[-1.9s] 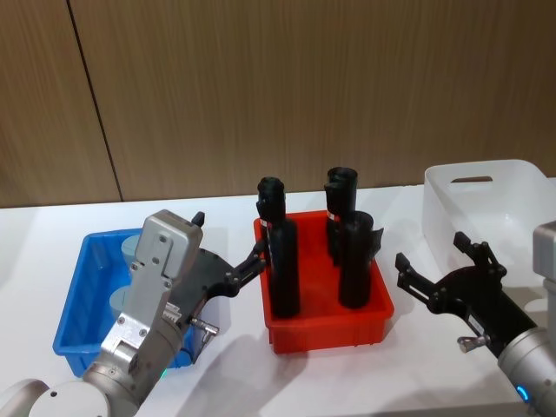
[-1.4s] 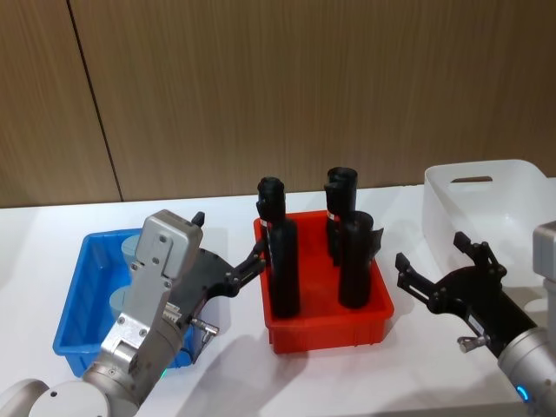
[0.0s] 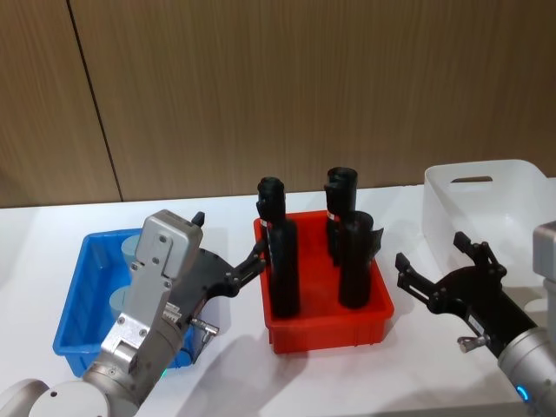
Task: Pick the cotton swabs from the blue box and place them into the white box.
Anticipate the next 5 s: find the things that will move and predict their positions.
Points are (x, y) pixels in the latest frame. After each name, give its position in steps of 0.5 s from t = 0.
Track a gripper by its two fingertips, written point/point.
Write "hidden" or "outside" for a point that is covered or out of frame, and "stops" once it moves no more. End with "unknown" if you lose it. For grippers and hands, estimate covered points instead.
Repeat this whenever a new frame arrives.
robot's left gripper: (200, 222)/(257, 247) (199, 223)/(256, 248) (184, 234)/(240, 254) (155, 244)/(211, 258) (127, 260)/(182, 268) (106, 282)/(161, 287) (94, 290)/(148, 294) (93, 293)/(145, 297) (103, 295)/(153, 300) (108, 295)/(156, 301) (111, 296)/(144, 301)

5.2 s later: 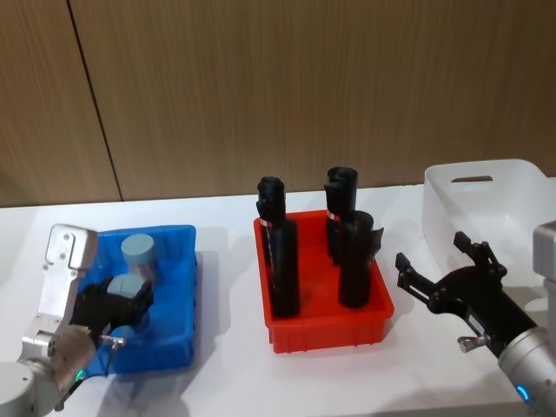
cotton swab jar with blue lid: (129, 302) (152, 256) (198, 217) (237, 202) (270, 198) (293, 196) (303, 193) stops
robot's left gripper: (111, 288)/(144, 293) (133, 237)/(167, 247) (182, 190)/(215, 206) (227, 170)/(259, 189) (258, 169)/(287, 186) (282, 165)/(309, 182) (291, 163)/(318, 179) stops
robot's right gripper: (399, 257)/(455, 236) (399, 257)/(455, 236) (399, 257)/(455, 236) (399, 257)/(455, 236) (399, 257)/(455, 236) (399, 257)/(455, 236) (399, 257)/(455, 236) (392, 258)/(446, 234) (373, 253)/(424, 227) (352, 243)/(401, 220) (334, 231)/(381, 210)

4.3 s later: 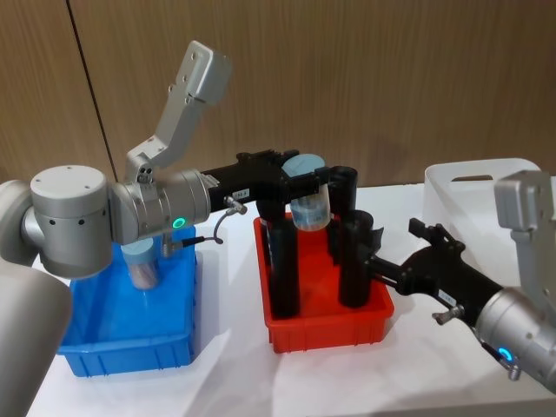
cotton swab jar with blue lid: (307, 192) (307, 192) (307, 192) (307, 192) (307, 192) (306, 192) (305, 192) (305, 192) (304, 190) (310, 191) (335, 193)
robot's right gripper: (360, 247)/(410, 223) (342, 237)/(389, 214) (324, 225)/(371, 205) (311, 218)/(358, 198) (300, 216)/(346, 195) (290, 216)/(336, 193) (291, 209)/(320, 194) (288, 208)/(317, 193) (286, 206)/(315, 190) (290, 208)/(319, 193) (317, 209)/(346, 196)

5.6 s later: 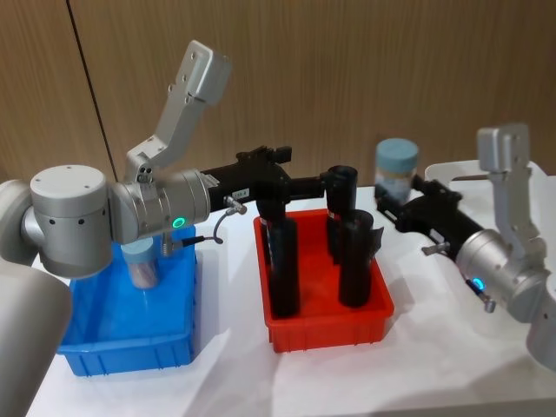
cotton swab jar with blue lid: (394, 175) (456, 166) (496, 181) (515, 202) (516, 271) (531, 288) stops
robot's right gripper: (378, 188)/(409, 178) (437, 177)/(470, 169) (481, 187)/(515, 181) (497, 211)/(530, 206) (497, 224)/(539, 219) (497, 220)/(548, 215) (501, 201)/(553, 195) (504, 182)/outside (505, 176)/outside stops

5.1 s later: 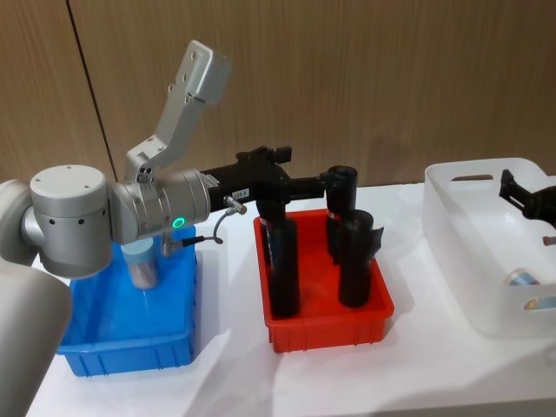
robot's left gripper: (288, 158)/(328, 182) (280, 164)/(321, 190) (255, 182)/(300, 210) (232, 200)/(281, 228) (209, 216)/(263, 243) (200, 222)/(257, 247) stops
robot's right gripper: (505, 173)/outside (492, 183)/(549, 172) (448, 216)/(504, 200) (404, 252)/(460, 232) (399, 257)/(455, 236) (399, 257)/(455, 236) (399, 257)/(455, 236) (399, 258)/(452, 238) (387, 254)/(435, 236) (366, 241)/(410, 224) (350, 239)/(390, 222)

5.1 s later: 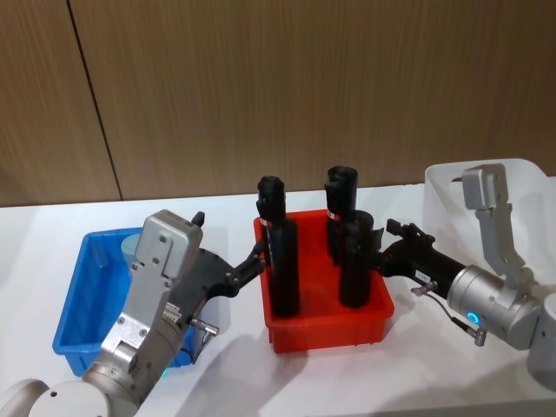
black roll with loose flap: (356, 260) (356, 260) (356, 260) (356, 260) (356, 260) (356, 260) (352, 257) (354, 249) (374, 210) (414, 163) (477, 144)
robot's right gripper: (348, 240)/(388, 223) (347, 239)/(385, 221) (344, 234)/(381, 216) (346, 231)/(384, 212) (346, 227)/(384, 208) (333, 230)/(370, 210) (324, 228)/(350, 213) (330, 218)/(349, 207) (349, 178)/(370, 168) (393, 126)/(417, 116) (453, 107)/(480, 98)

